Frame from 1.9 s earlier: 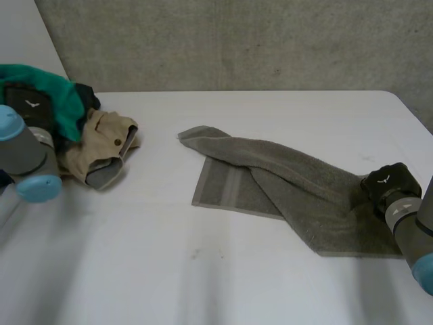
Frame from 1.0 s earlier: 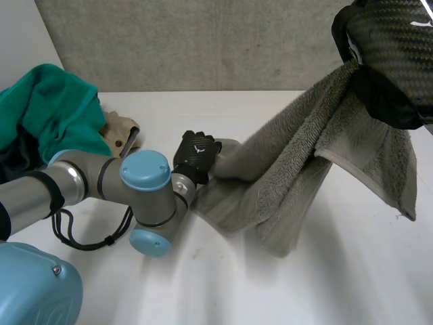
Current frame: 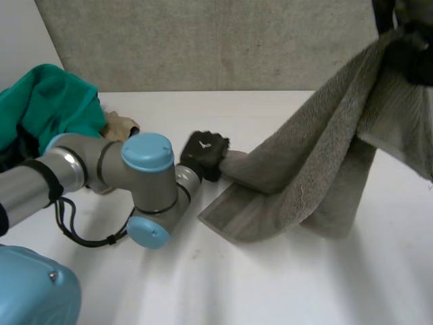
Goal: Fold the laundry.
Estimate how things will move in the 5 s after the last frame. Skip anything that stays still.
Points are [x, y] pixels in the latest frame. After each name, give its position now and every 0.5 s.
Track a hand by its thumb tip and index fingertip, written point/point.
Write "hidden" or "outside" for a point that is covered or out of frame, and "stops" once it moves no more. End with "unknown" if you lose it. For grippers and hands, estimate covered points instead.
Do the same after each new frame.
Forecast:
grey towel: [328, 152] [264, 200] [260, 56] [277, 160] [267, 190] [277, 174] [276, 86] [269, 70] [261, 113] [253, 156] [256, 177]
left robot hand: [218, 175]/[226, 153] [166, 157]/[176, 134] [175, 58]/[183, 32] [190, 181]/[202, 155] [193, 190]/[208, 162] [181, 181]/[195, 155] [167, 67]/[175, 51] [160, 49]/[165, 36] [158, 113]/[165, 97] [156, 177]/[165, 157] [153, 195]/[161, 174]
right robot hand: [399, 54]/[387, 28] [371, 175]/[353, 152] [367, 81]/[356, 57] [371, 157]/[346, 114] [295, 180]/[273, 152] [342, 143]/[320, 118] outside outside outside [337, 202]/[321, 179] [358, 198]/[335, 169]

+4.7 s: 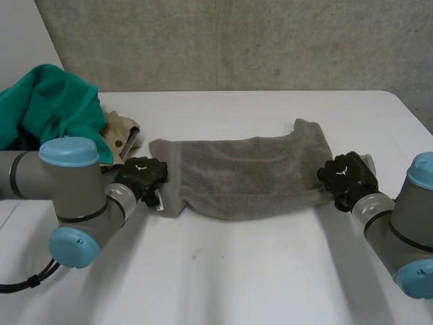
grey towel: [250, 173] [260, 180] [266, 185] [262, 179] [263, 149] [273, 52] [273, 99] [271, 177] [279, 200] [276, 194] [273, 189]
left robot hand: [156, 202]/[164, 181] [151, 189]/[160, 169] [147, 177]/[155, 157] [133, 162]/[140, 142] [94, 113]/[103, 90] [110, 46]/[117, 29] [137, 111]/[146, 92] [140, 196]/[153, 176] [143, 196]/[156, 171] [151, 187]/[164, 148] [158, 178]/[172, 124]
right robot hand: [337, 202]/[321, 179] [373, 196]/[345, 163] [399, 191]/[366, 155] [388, 190]/[379, 171] outside outside [411, 117]/[397, 94] [401, 189]/[384, 170] [406, 185]/[390, 168] [413, 191]/[398, 174] [419, 197]/[406, 179]

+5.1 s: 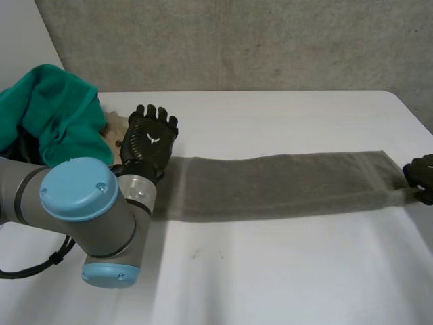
grey towel: [272, 188] [273, 191] [274, 195] [269, 195] [261, 196] [262, 200] [262, 200] [262, 200] [299, 185] [361, 158] [410, 138]
left robot hand: [160, 176]/[174, 120] [172, 174]/[187, 113] [183, 172]/[200, 106] [188, 176]/[206, 107] [202, 178]/[221, 108] [233, 211]/[247, 147] [223, 218]/[240, 152] [215, 207]/[241, 135] [223, 200]/[252, 127] [241, 183]/[272, 108] [243, 161]/[273, 84]
right robot hand: [421, 198]/[407, 180] [377, 206]/[357, 173] [334, 214]/[307, 167] [303, 222]/[283, 183] [266, 204]/[249, 163] [294, 215]/[274, 157] [313, 220]/[301, 163] [296, 225]/[291, 172] outside outside outside

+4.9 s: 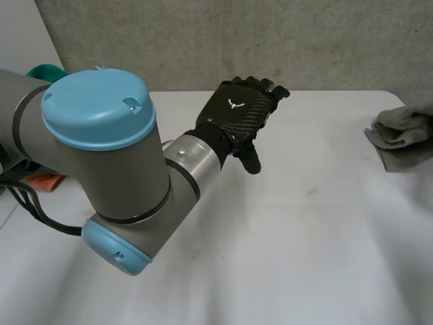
green towel: [51, 112] [51, 112] [55, 111] [72, 106] [169, 149] [171, 174] [159, 176] [193, 167] [237, 155] [267, 136] [274, 108]
left robot hand: [254, 170]/[287, 93] [199, 127]/[219, 45] [144, 89]/[154, 12] [90, 74]/[98, 37] [204, 144]/[216, 116] [176, 154]/[195, 93] [123, 171]/[142, 109] [129, 183]/[150, 123] [149, 192]/[172, 133] [162, 179]/[184, 126] [165, 135]/[182, 92]
right robot hand: outside outside [357, 137]/[332, 75] [344, 201]/[307, 143] [350, 207]/[316, 147] [349, 199]/[331, 135] [269, 203]/[260, 172] [275, 159]/[265, 136] [308, 102]/[295, 78] [334, 68]/[320, 44] [350, 70]/[338, 44]

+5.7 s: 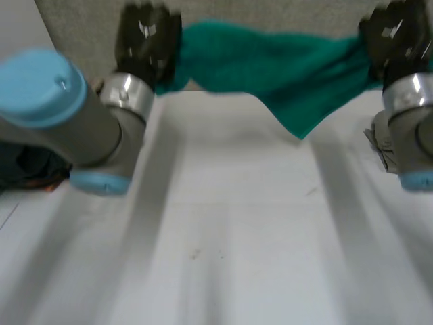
green towel: [284, 68] [258, 195] [257, 195] [267, 139] [284, 190] [274, 66] [266, 137] [260, 180] [267, 168] [271, 114] [266, 87]
left robot hand: [169, 73]/[179, 44] [164, 196]/[176, 152] [180, 195]/[193, 161] [152, 114]/[161, 91] [166, 156]/[175, 134] [166, 96]/[175, 71] [157, 146]/[169, 109] [154, 179]/[168, 142] [134, 155]/[144, 131] [97, 114]/[107, 91] outside
right robot hand: [373, 73]/[363, 45] [340, 195]/[323, 171] [338, 200]/[321, 177] [405, 115]/[382, 88] [372, 137]/[353, 116] [359, 92]/[347, 65] [348, 160]/[335, 137] [343, 199]/[329, 178] [375, 164]/[357, 142] [419, 76]/[401, 56] [405, 63]/[396, 38]

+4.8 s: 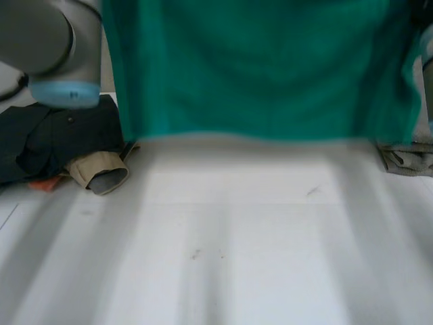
green towel: [264, 61] [269, 125] [272, 171] [271, 189] [271, 206] [267, 164] [256, 105] [267, 234] [268, 216] stops
left robot hand: outside outside [135, 177]/[144, 154] [113, 216]/[124, 193] [113, 224]/[126, 200] [135, 153]/[143, 131] [133, 126]/[138, 104] [106, 291]/[120, 267] [133, 200]/[143, 171] [148, 199]/[162, 141] [140, 219]/[156, 158]
right robot hand: [418, 19]/[410, 1] [386, 129]/[375, 92] [381, 198]/[370, 157] [418, 204]/[407, 181] [428, 202]/[415, 182] [402, 158]/[386, 134] [378, 125]/[367, 100] [430, 245]/[413, 225] [414, 195]/[395, 169] [406, 200]/[390, 153] [428, 227]/[408, 190]

